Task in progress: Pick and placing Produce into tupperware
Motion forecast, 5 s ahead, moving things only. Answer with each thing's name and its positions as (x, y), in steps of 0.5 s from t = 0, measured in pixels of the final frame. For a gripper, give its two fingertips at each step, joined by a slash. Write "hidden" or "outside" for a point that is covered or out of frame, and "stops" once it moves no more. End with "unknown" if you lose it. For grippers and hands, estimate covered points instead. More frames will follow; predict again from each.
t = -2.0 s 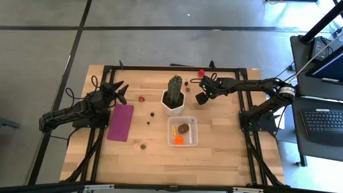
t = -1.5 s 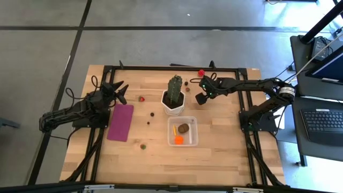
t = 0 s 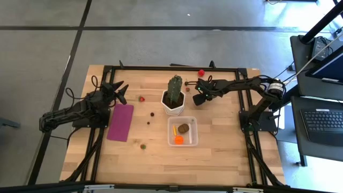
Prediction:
robot's right gripper: (201, 100)/(206, 98) (201, 102)/(204, 100) (194, 109)/(195, 108) (190, 120)/(191, 119) (191, 121)/(192, 119) (194, 119)/(197, 110) (190, 115)/(192, 104) (189, 108)/(192, 97) (194, 108)/(197, 98) (197, 112)/(200, 102) (197, 112)/(200, 102)

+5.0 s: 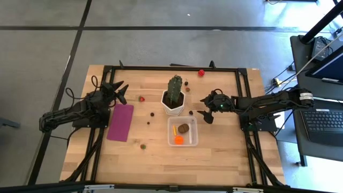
blackberry: (191, 113) (191, 113) (191, 113) (191, 113) (191, 113) (191, 113) (191, 113) (191, 113) (192, 111) (197, 104) hidden
robot's right gripper: (197, 112)/(200, 102) (197, 111)/(199, 101) (198, 112)/(201, 102) (195, 112)/(198, 102) (193, 117)/(195, 107) (188, 119)/(189, 109) (189, 118)/(190, 111) (190, 117)/(191, 111) (191, 115)/(191, 112) (193, 107)/(194, 104) (185, 115)/(185, 111)

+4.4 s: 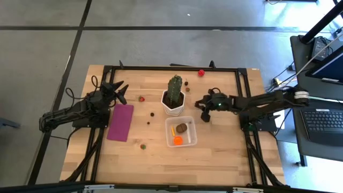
blackberry: (197, 104) hidden hidden hidden hidden (189, 133) stops
brown kiwi: (181, 128) (179, 128) (177, 129) (176, 128) stops
robot's right gripper: (194, 106)/(195, 103) (187, 114)/(187, 110) (182, 130)/(183, 127) (180, 133)/(181, 127) (180, 132)/(182, 124) (199, 124)/(199, 115) (203, 123)/(202, 114) (201, 126)/(200, 118) (199, 126)/(198, 118) (193, 125)/(192, 118) (191, 126)/(190, 119)

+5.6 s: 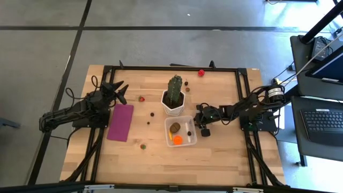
robot's left gripper: (124, 82)/(128, 85) (124, 82)/(128, 85) (124, 82)/(128, 85) (124, 82)/(128, 85) (124, 82)/(128, 85) (124, 82)/(128, 85) (124, 82)/(128, 85) (125, 82)/(129, 85) (129, 86)/(134, 92) (135, 97)/(135, 104) (137, 101)/(137, 110)
robot's right gripper: (191, 125)/(190, 122) (191, 124)/(190, 122) (191, 123)/(191, 122) (196, 116)/(196, 115) (190, 121)/(190, 119) (183, 128)/(183, 126) (183, 130)/(183, 127) (179, 125)/(180, 117) (195, 112)/(196, 102) (200, 108)/(201, 99) (200, 103)/(202, 94)

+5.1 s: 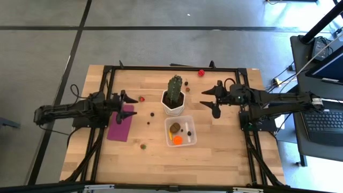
blueberry: (148, 123) (148, 123) (148, 123) (148, 123) (148, 123) (148, 123) (148, 123) (148, 123) (148, 123) (150, 123) (155, 122)
robot's left gripper: (138, 103)/(137, 112) (144, 110)/(142, 120) (147, 113)/(146, 123) (150, 115)/(148, 125) (151, 117)/(150, 127) (151, 119)/(150, 127) (151, 120)/(149, 128) (151, 121)/(150, 127) (151, 121)/(150, 125) (151, 123)/(151, 124) (166, 125)/(166, 126)

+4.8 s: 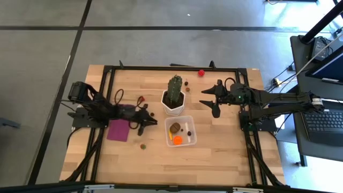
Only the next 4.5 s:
blueberry: (182, 130) (188, 132) stops
blueberry: (155, 122) hidden hidden hidden hidden (175, 140) stops
robot's left gripper: (158, 122)/(158, 123) (171, 127)/(171, 128) (172, 124)/(172, 125) (174, 124)/(174, 125) (181, 131)/(180, 132) (181, 130)/(180, 134) (172, 123)/(170, 133) (156, 127)/(156, 138) (147, 145)/(146, 155) (145, 143)/(144, 153)

